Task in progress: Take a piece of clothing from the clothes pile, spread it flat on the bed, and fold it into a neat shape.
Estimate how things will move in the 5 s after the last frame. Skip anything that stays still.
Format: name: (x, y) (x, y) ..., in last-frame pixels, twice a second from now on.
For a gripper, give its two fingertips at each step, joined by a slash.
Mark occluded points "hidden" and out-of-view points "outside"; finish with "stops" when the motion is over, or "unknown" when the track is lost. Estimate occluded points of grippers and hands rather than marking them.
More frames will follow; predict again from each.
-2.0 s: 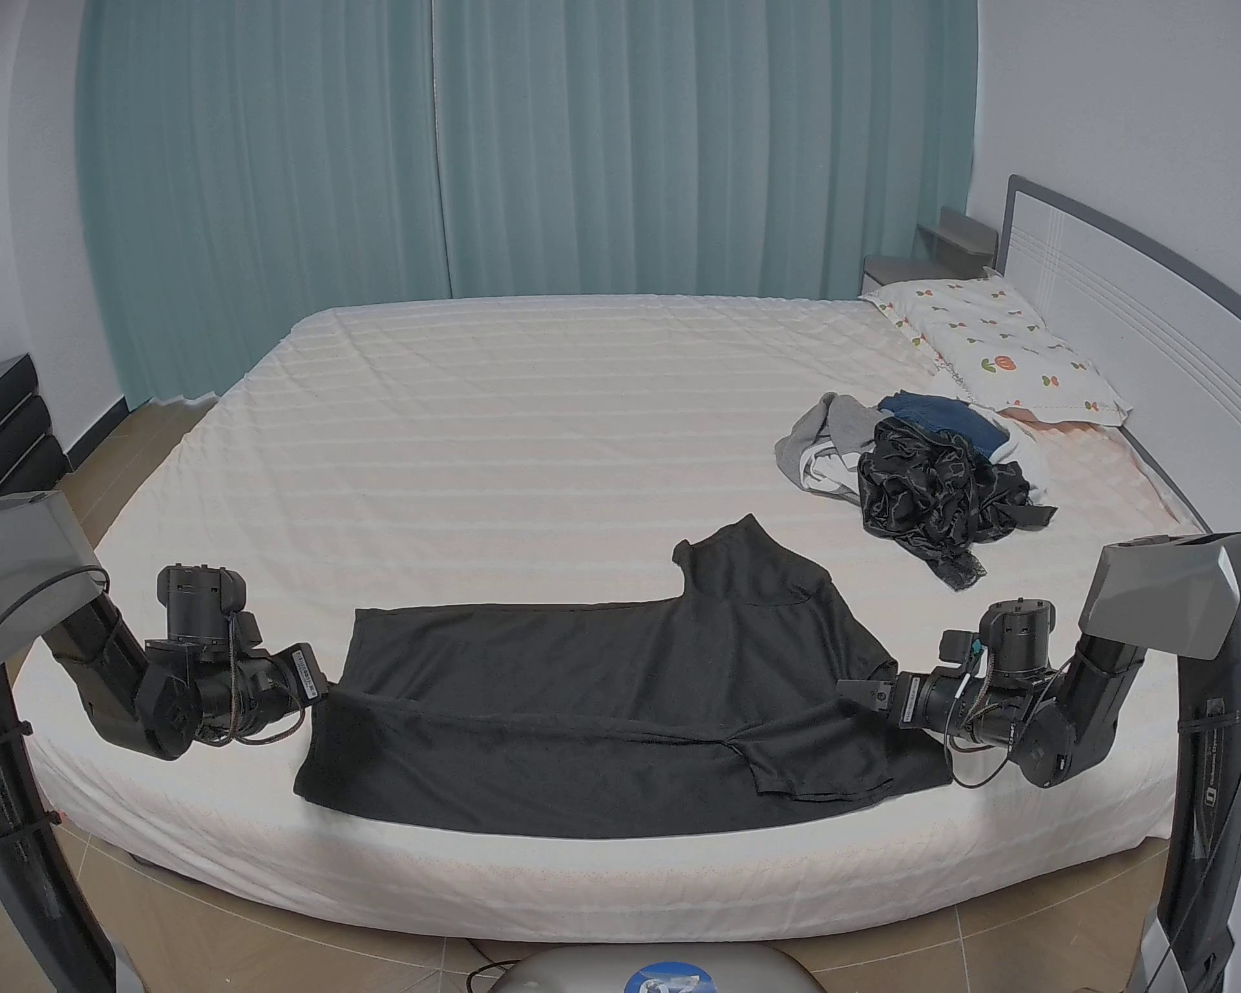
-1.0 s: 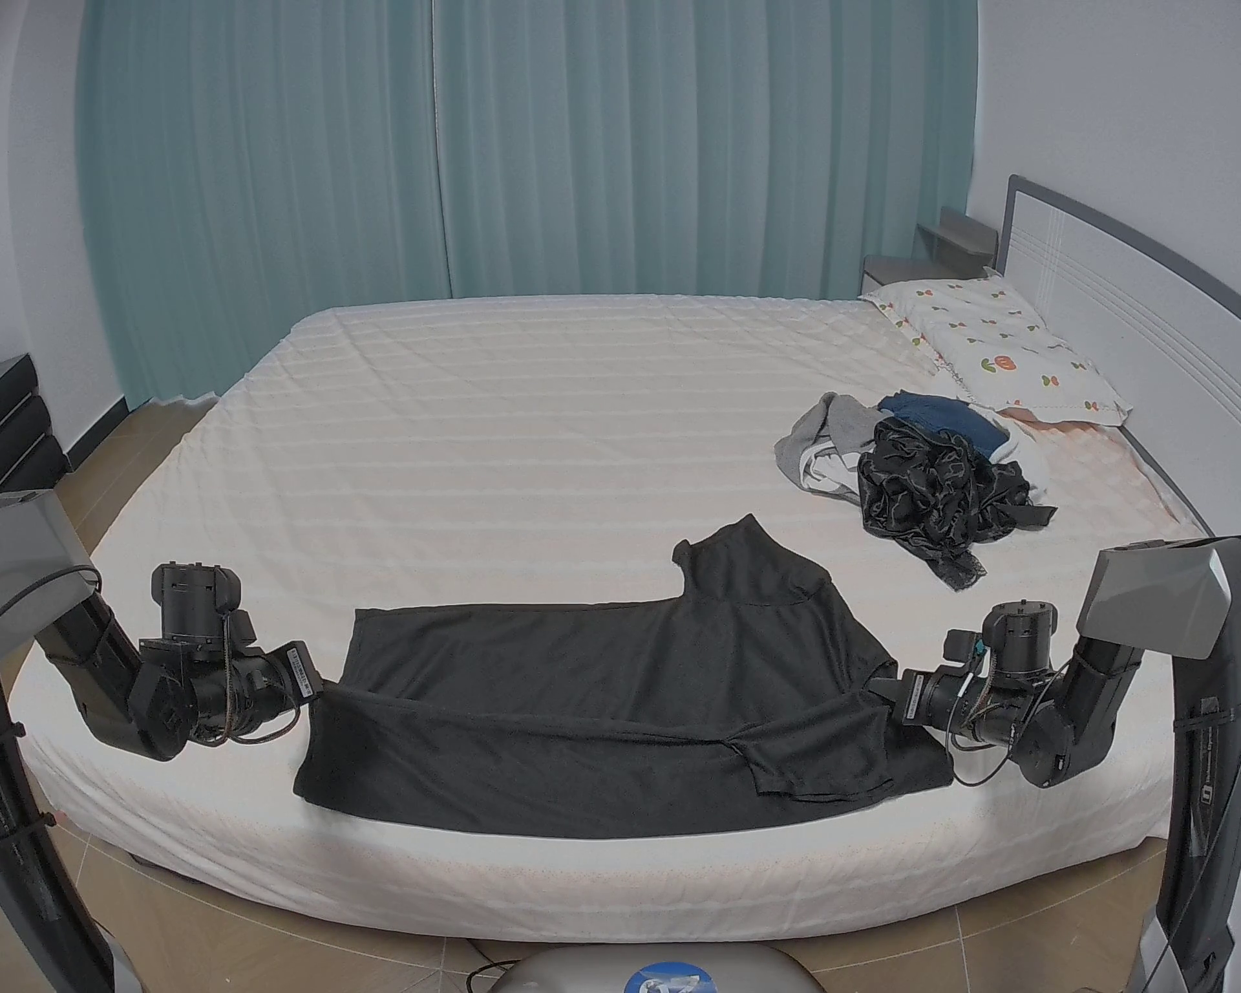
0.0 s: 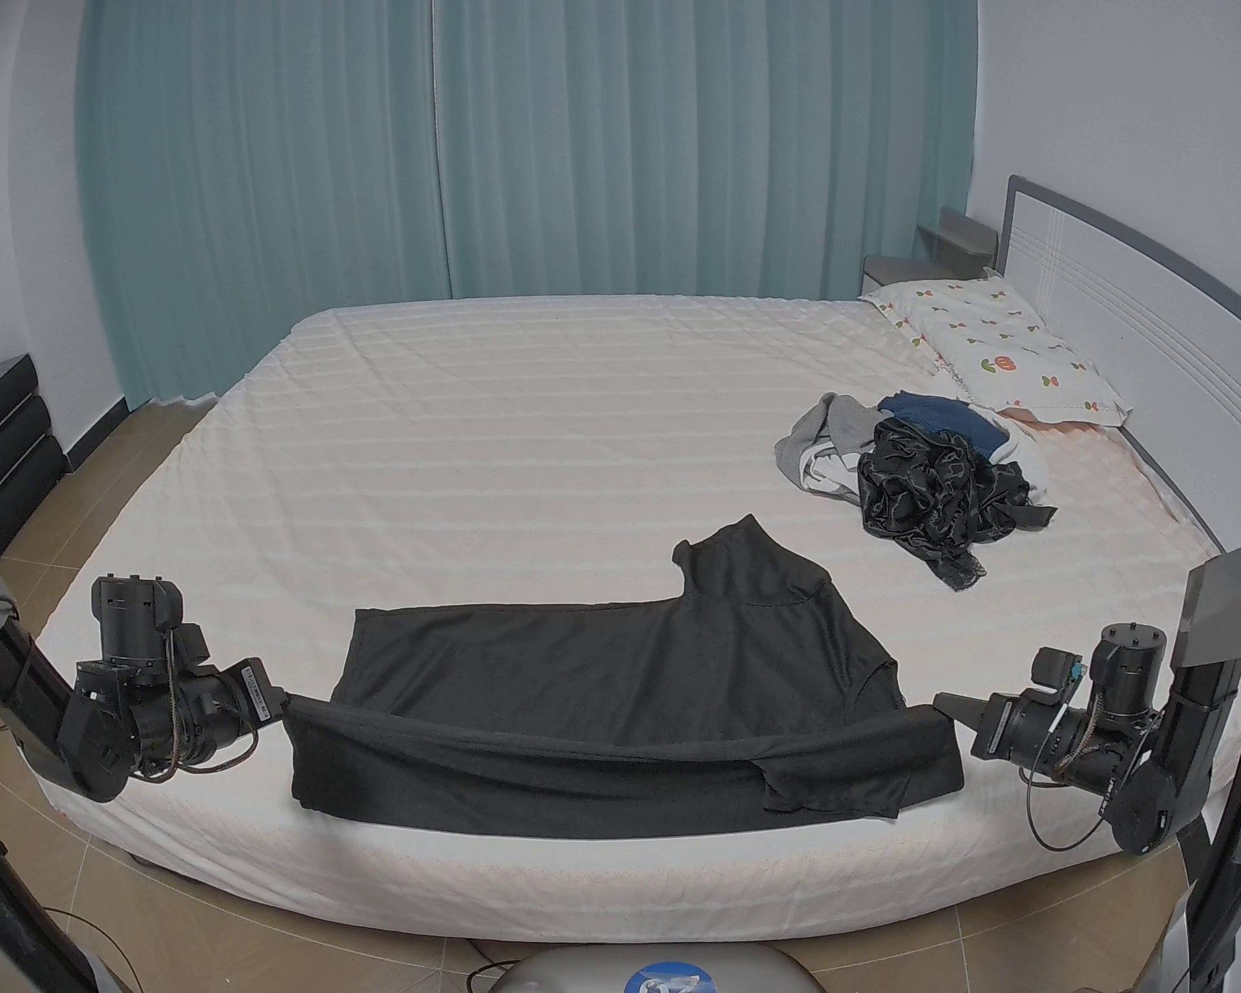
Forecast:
robot's left gripper: (277, 700)/(280, 698) (258, 738)/(262, 736) (256, 772)/(259, 771) (263, 783)/(267, 782) (284, 742)/(288, 740) (310, 721)/(313, 719) (326, 727)/(330, 724) (301, 764)/(356, 713) (272, 752)/(318, 691) stops
robot's right gripper: (944, 696)/(946, 696) (965, 713)/(967, 713) (969, 744)/(972, 744) (970, 741)/(973, 741) (936, 697)/(939, 697) (912, 680)/(915, 681) (896, 682)/(900, 683) (879, 651)/(928, 684) (895, 653)/(934, 700) stops

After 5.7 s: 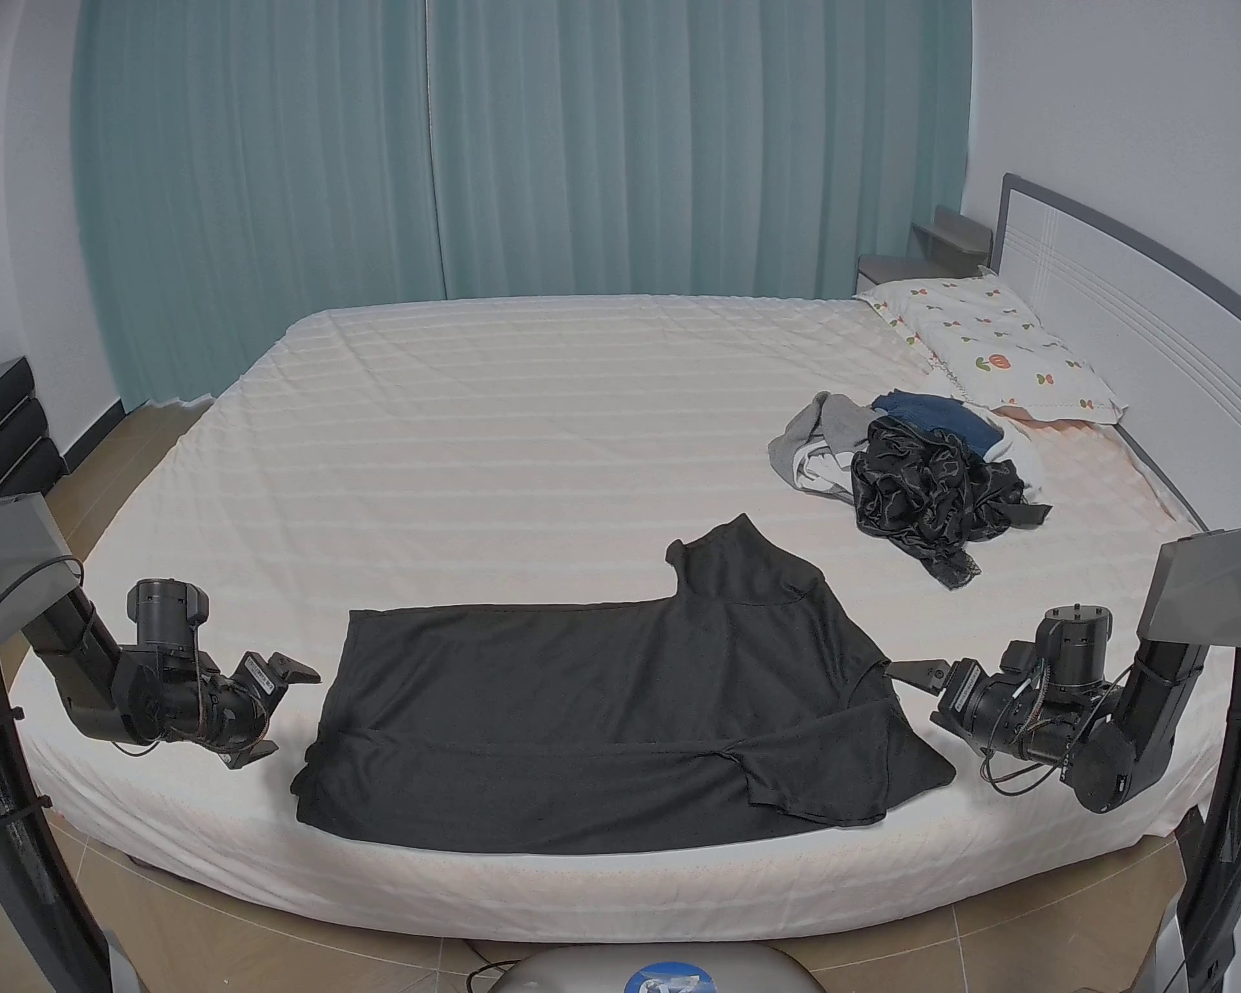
black T-shirt: (632, 714) (657, 722) (661, 754) stops
robot's left gripper: (275, 744)/(316, 678) (277, 735)/(314, 667) (299, 717)/(340, 650) (336, 663)/(381, 603) (365, 651)/(417, 612) (364, 655)/(415, 620) (363, 666)/(416, 635) (382, 650)/(386, 648) stops
robot's right gripper: (891, 664)/(932, 709) (890, 663)/(931, 709) (889, 663)/(932, 708) (888, 667)/(931, 710) (877, 685)/(923, 725) (875, 689)/(921, 728) (869, 688)/(915, 727) (862, 640)/(909, 676) (847, 584)/(903, 611) (823, 577)/(880, 598) (854, 601)/(857, 602)

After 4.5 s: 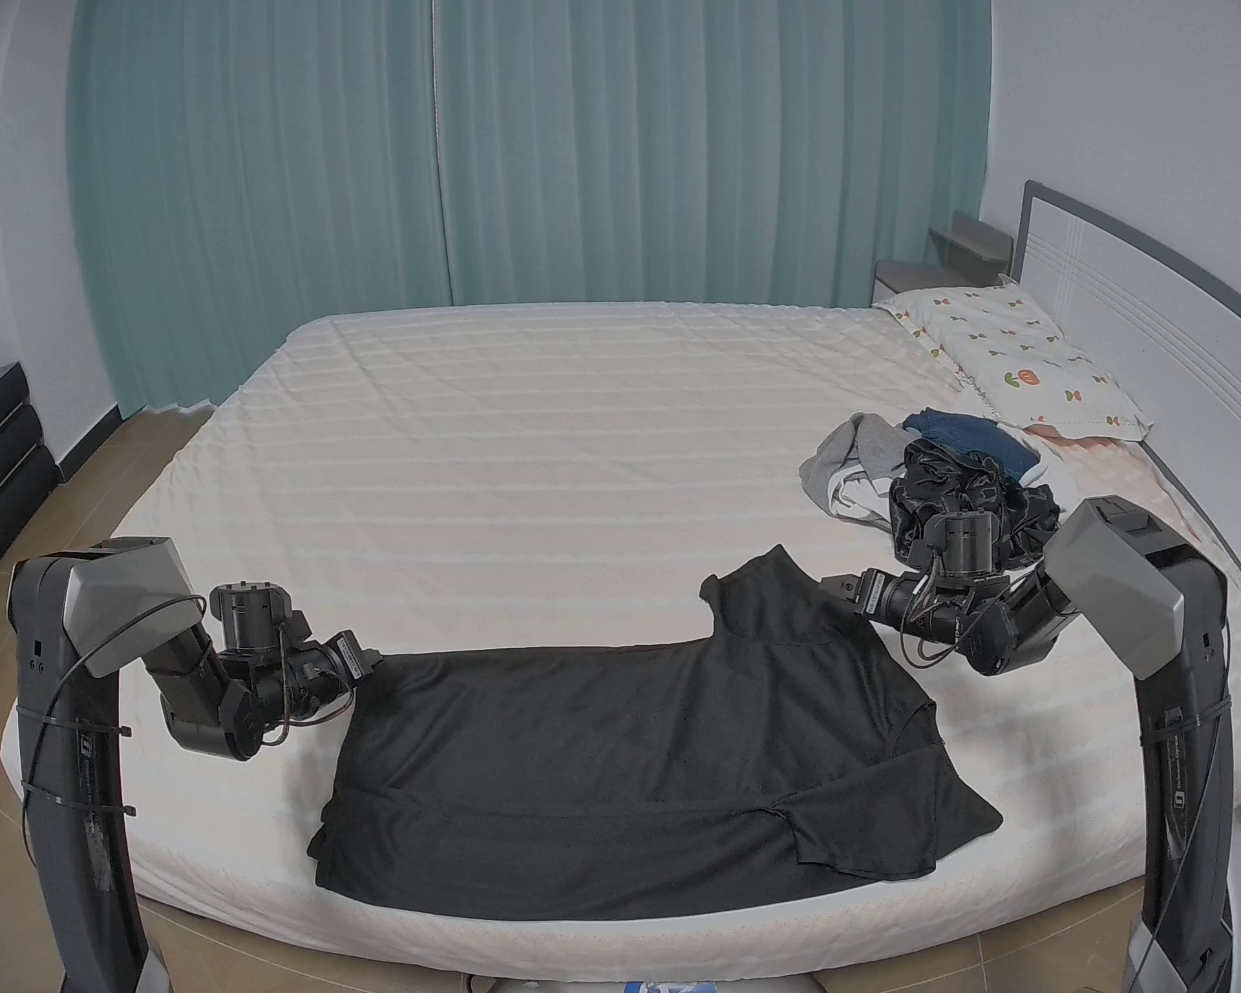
black T-shirt: (663, 764) (663, 764) (661, 761) (656, 758) (654, 764) (654, 777) (654, 790) (655, 802) stops
robot's left gripper: (376, 657)/(379, 654) (375, 656)/(378, 653) (362, 638)/(365, 636) (345, 618)/(348, 616) (342, 619)/(345, 617) (336, 648)/(340, 647) (331, 687)/(334, 687) (330, 739)/(334, 739) (317, 773)/(359, 776) (274, 759)/(337, 751) (312, 710)/(367, 680)
robot's right gripper: (824, 577)/(882, 598) (852, 602)/(855, 603) (869, 572)/(872, 574) (877, 575)/(880, 577) (888, 604)/(891, 606) (899, 630)/(902, 631) (910, 684)/(914, 684) (922, 726)/(925, 726) (906, 740)/(941, 739) (934, 684)/(984, 701) (925, 637)/(966, 674)

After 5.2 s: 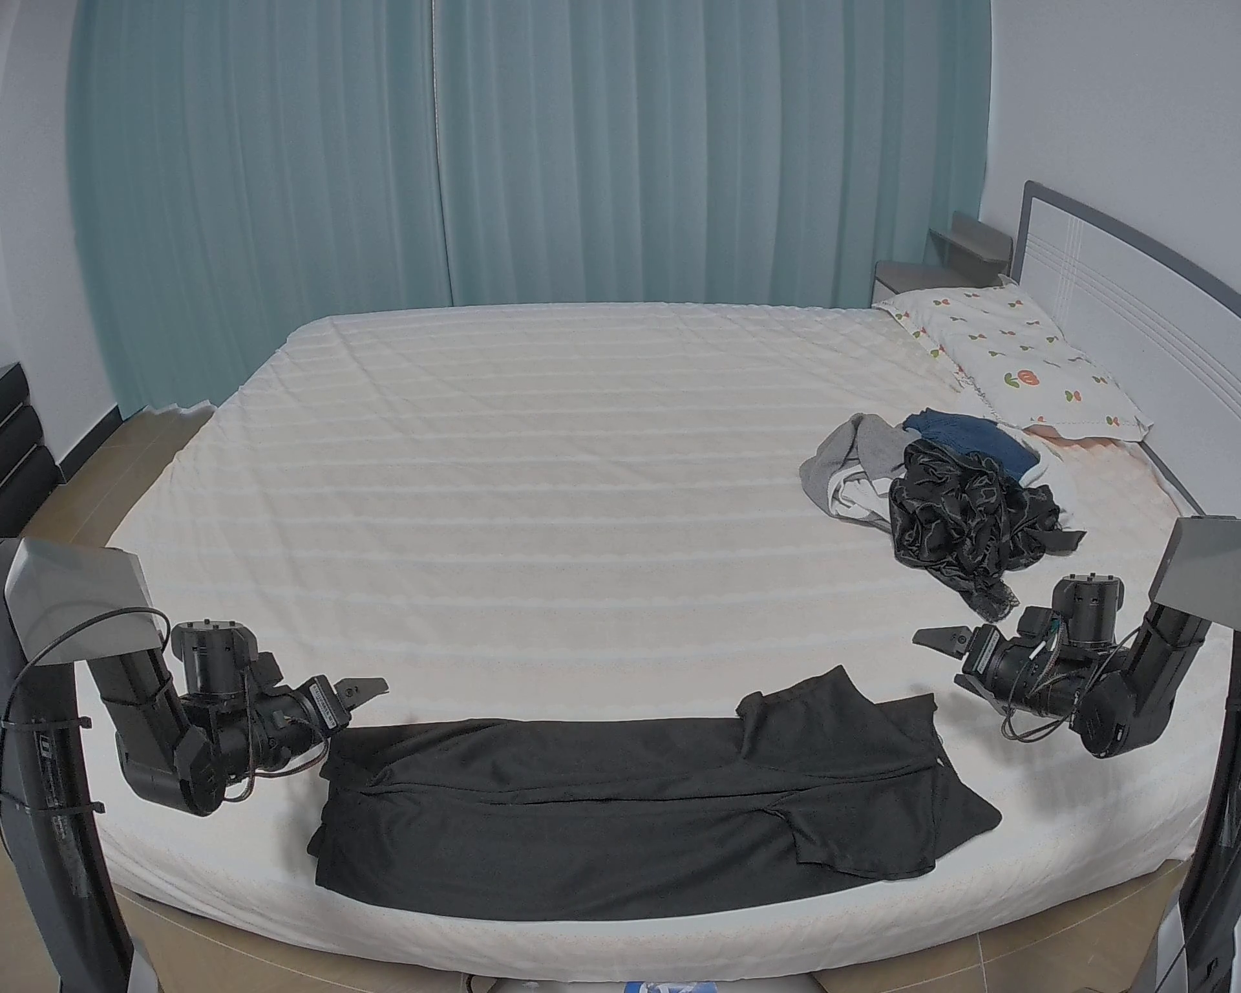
robot's left gripper: (332, 719)/(386, 683) (330, 728)/(386, 692) (348, 724)/(368, 711) (336, 699)/(338, 696) (329, 698)/(332, 695) (330, 702)/(333, 700) (330, 703)/(333, 700) (326, 698)/(328, 695) (328, 703)/(331, 699) (305, 720)/(350, 669) (318, 749)/(384, 716)
robot's right gripper: (918, 630)/(956, 673) (915, 640)/(952, 685) (913, 648)/(951, 691) (909, 638)/(947, 681) (887, 635)/(929, 674) (890, 665)/(935, 699) (911, 688)/(914, 691) (925, 659)/(928, 662) (907, 654)/(927, 670) (917, 638)/(957, 679) (919, 649)/(959, 692)

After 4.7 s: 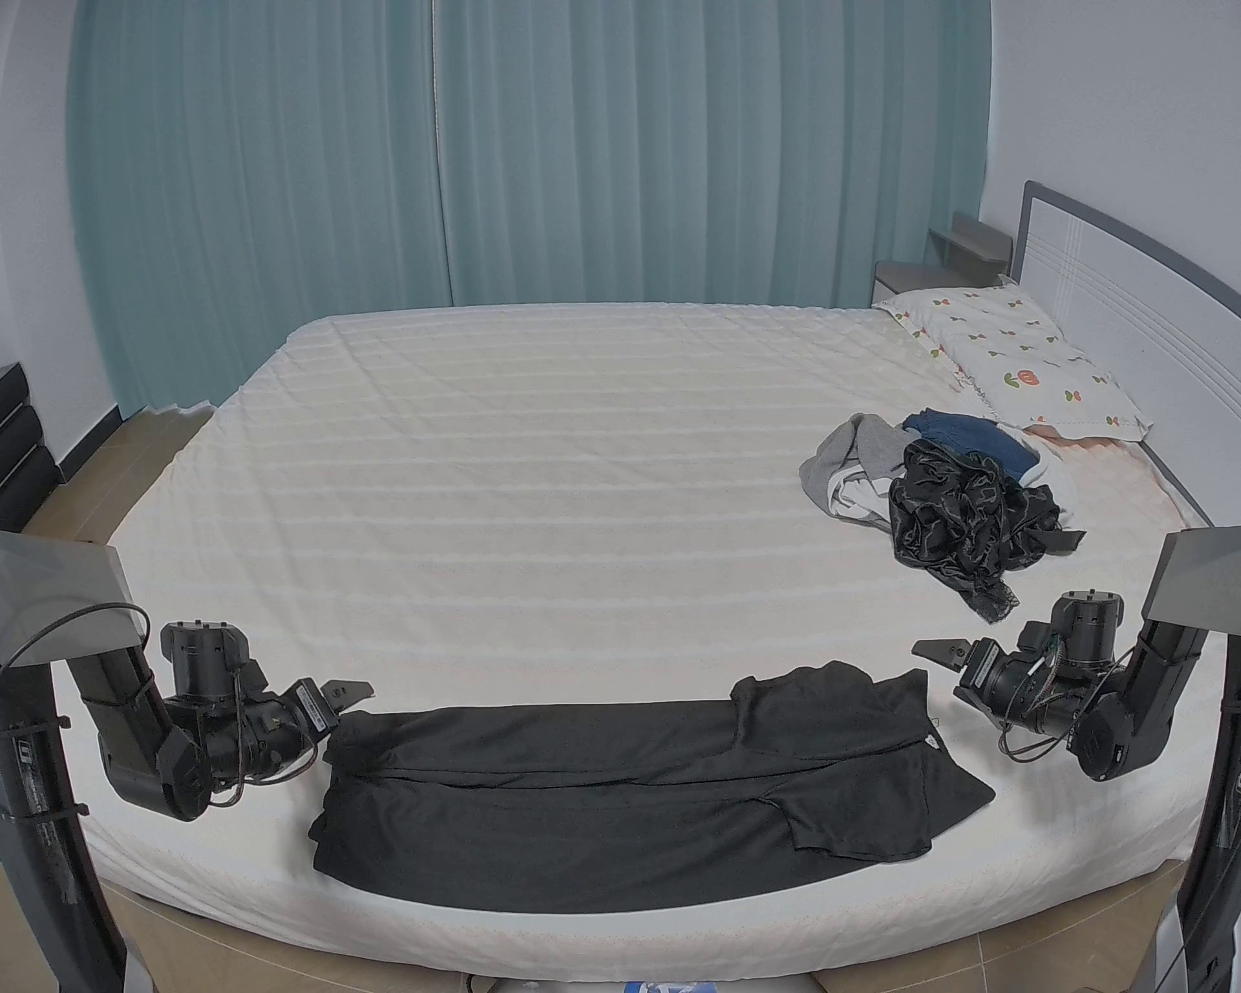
robot's left gripper: (318, 738)/(374, 697) (322, 748)/(367, 730) (323, 755)/(327, 754) (325, 753)/(329, 752) (326, 754)/(331, 753) (327, 758)/(332, 757) (315, 764)/(345, 757) (285, 721)/(354, 689) (325, 729)/(387, 692) (352, 713)/(360, 707) (342, 700)/(346, 696)
robot's right gripper: (920, 642)/(959, 685) (918, 653)/(958, 695) (895, 663)/(941, 702) (854, 669)/(907, 696) (879, 711)/(886, 714) (902, 734)/(905, 735) (882, 740)/(931, 748) (907, 687)/(956, 708) (917, 674)/(961, 704) (918, 667)/(959, 702) (906, 676)/(926, 692)

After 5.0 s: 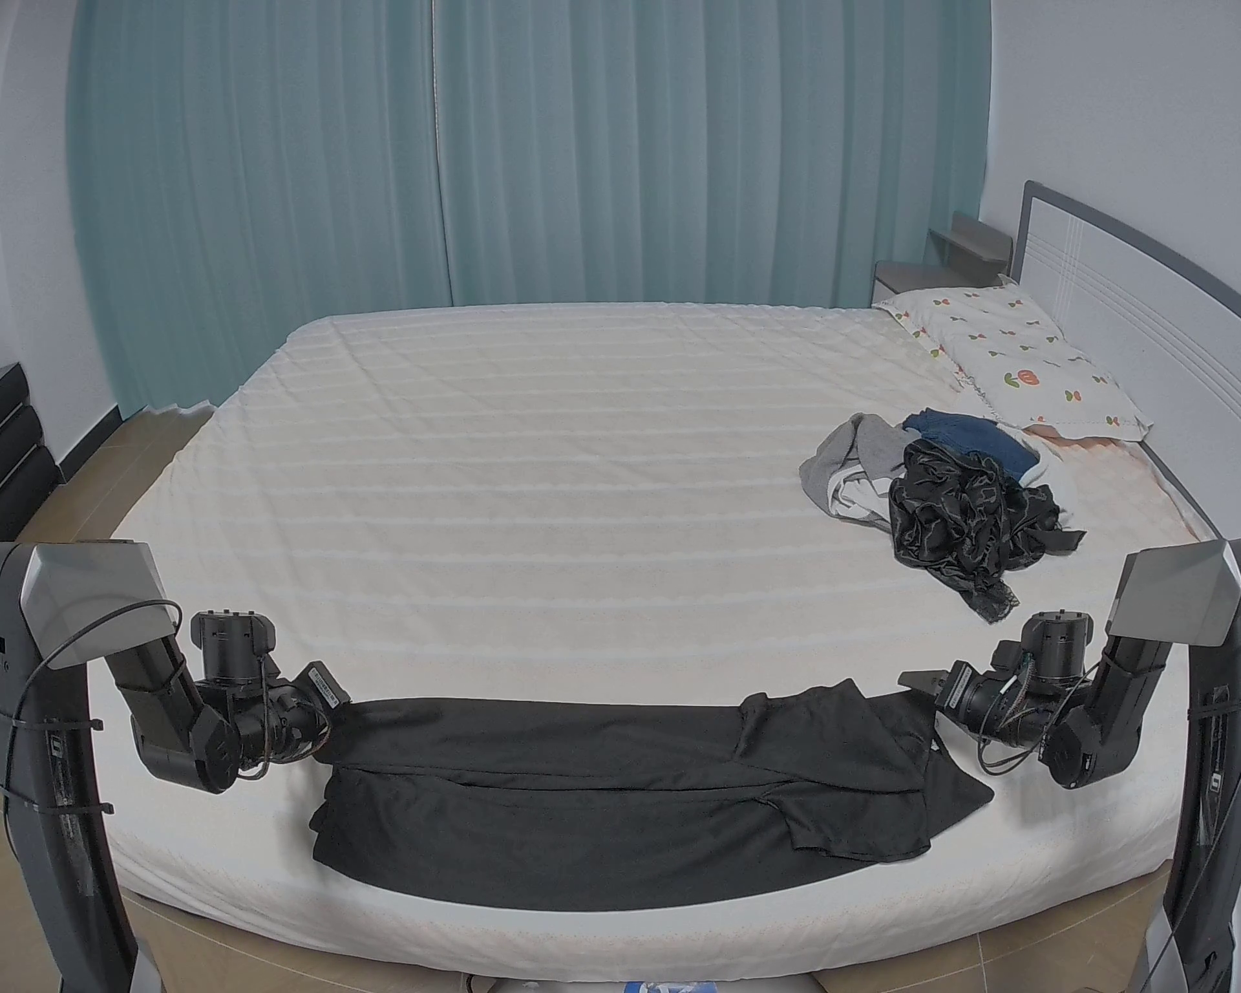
black T-shirt: (648, 797) (648, 789) (648, 780) (648, 780) (648, 770) (646, 746) stops
robot's left gripper: (342, 700)/(346, 696) (339, 700)/(343, 696) (325, 697)/(352, 665) (302, 698)/(345, 642) (300, 763)/(345, 705) (315, 812)/(365, 756) (328, 803)/(385, 752) (357, 780)/(360, 777) (348, 775)/(352, 772) (334, 782)/(337, 779) (302, 811)/(358, 762)
robot's right gripper: (906, 676)/(926, 692) (925, 650)/(927, 653) (915, 634)/(937, 659) (932, 623)/(969, 668) (946, 677)/(982, 733) (932, 707)/(974, 762) (924, 714)/(967, 767) (917, 704)/(954, 747) (943, 742)/(946, 746) (947, 768)/(951, 771) (951, 703)/(1002, 748)

